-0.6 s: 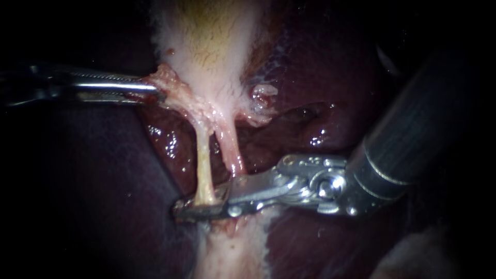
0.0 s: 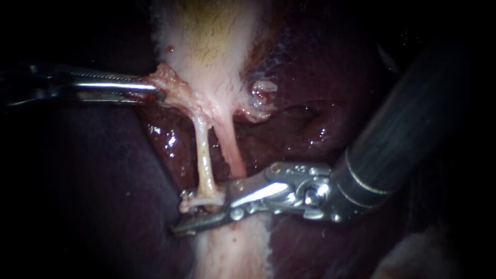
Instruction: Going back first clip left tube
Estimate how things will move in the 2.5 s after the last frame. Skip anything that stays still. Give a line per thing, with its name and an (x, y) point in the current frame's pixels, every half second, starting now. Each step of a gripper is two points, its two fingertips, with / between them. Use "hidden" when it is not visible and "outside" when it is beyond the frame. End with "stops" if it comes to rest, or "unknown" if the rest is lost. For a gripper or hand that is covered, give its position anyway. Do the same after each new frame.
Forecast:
white surgical clip: (201, 200) (210, 183) (211, 183) (212, 184) (214, 184) (216, 185)
yellowish tube: (205, 161) (209, 156) (209, 155) (209, 155) (212, 155) (215, 156)
right gripper: (183, 195)/(172, 231) (191, 174)/(184, 213) (227, 158)/(222, 201) (263, 143)/(260, 189) (281, 138)/(281, 185) (292, 136)/(294, 184)

